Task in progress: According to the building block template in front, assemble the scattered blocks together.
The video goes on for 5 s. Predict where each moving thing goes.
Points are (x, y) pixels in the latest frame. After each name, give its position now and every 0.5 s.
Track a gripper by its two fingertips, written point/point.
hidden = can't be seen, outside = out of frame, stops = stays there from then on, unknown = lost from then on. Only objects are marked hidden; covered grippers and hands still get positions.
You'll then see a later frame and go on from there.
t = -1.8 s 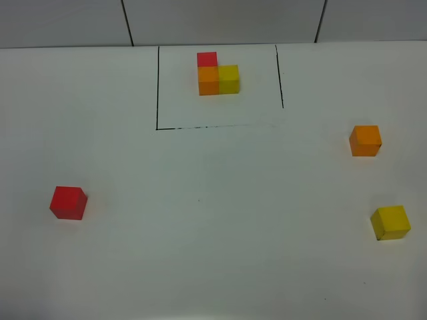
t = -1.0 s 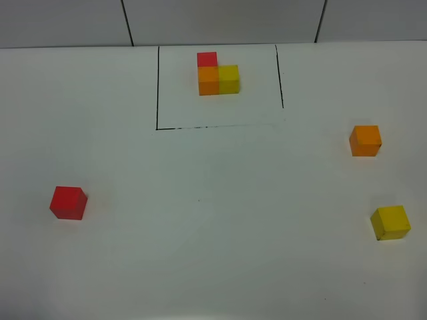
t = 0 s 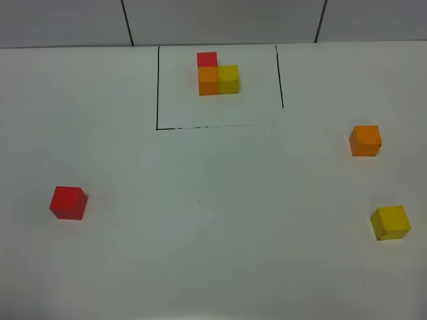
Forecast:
red block: (69, 203) (69, 203) (69, 203) (69, 203) (69, 203) (69, 203) (67, 203) (69, 199) (106, 170) (171, 156) (215, 146)
left gripper: outside outside outside (8, 189)/(0, 187) (47, 195)/(8, 192) (77, 204)/(23, 200) (80, 209)/(36, 207) (79, 210)/(50, 208) (110, 182)/(94, 172) (172, 173)/(162, 158) (213, 165)/(209, 147)

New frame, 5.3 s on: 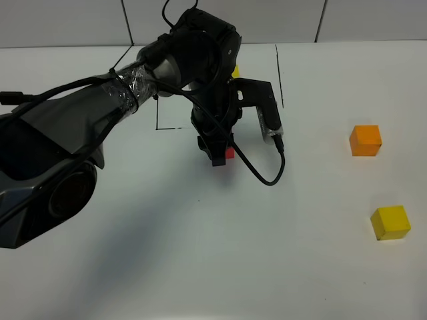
red block: (223, 144) (224, 154) (225, 159) stops
left gripper: (220, 163)/(218, 145) (220, 172)/(219, 152) (221, 176)/(220, 156) (221, 178)/(221, 155) (221, 179)/(221, 155) (225, 172)/(223, 135) (215, 142)/(201, 110) (185, 105)/(156, 78) (133, 108)/(93, 87) (73, 114)/(25, 102) (27, 128)/(2, 120)

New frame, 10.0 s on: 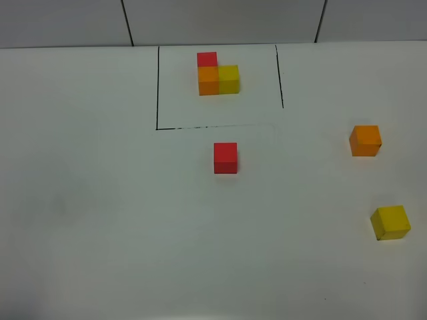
orange block: (366, 141) (366, 141) (366, 141) (366, 141) (366, 141) (365, 140) (362, 138) (340, 147) (283, 178) (240, 192) (220, 186)
right gripper: outside outside outside (392, 175)/(425, 176) (360, 138)/(411, 133) (341, 138)/(389, 132) (347, 142)/(382, 138) (329, 156)/(356, 153) (269, 188)/(298, 185) (225, 200)/(254, 200) (205, 195)/(234, 193)

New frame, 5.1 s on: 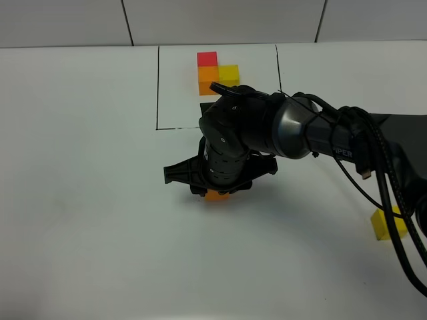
orange block: (217, 185) (223, 184) (224, 182) (226, 179) stops
right gripper: (202, 194)/(231, 192) (208, 194)/(238, 192) (209, 193)/(238, 191) (211, 190)/(240, 189) (211, 190)/(240, 189) (212, 191)/(244, 189) (212, 193)/(253, 190) (204, 190)/(265, 181) (224, 185)/(289, 169) (330, 205)/(393, 191) (363, 221)/(422, 211)

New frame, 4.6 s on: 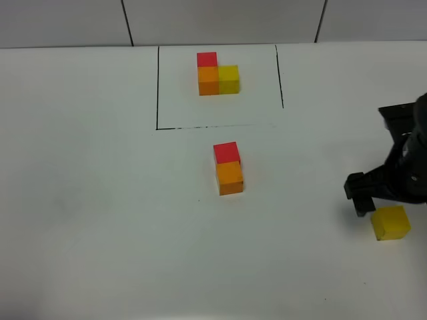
orange block: (230, 178) (230, 178) (230, 178) (230, 178) (230, 178) (230, 178) (230, 178) (230, 178) (227, 178) (224, 178) (220, 180)
yellow block: (390, 223) (390, 223) (390, 223) (364, 208) (330, 188) (295, 175) (268, 172) (260, 175) (254, 174) (248, 174) (245, 177)
right gripper: (362, 214)/(423, 202) (364, 224)/(422, 214) (365, 233)/(421, 227) (350, 220)/(386, 210) (329, 200)/(340, 183) (302, 187)/(300, 167) (276, 183)/(273, 163) (268, 186)/(264, 167) (261, 185)/(258, 166) (255, 185)/(252, 166) (251, 189)/(249, 168)

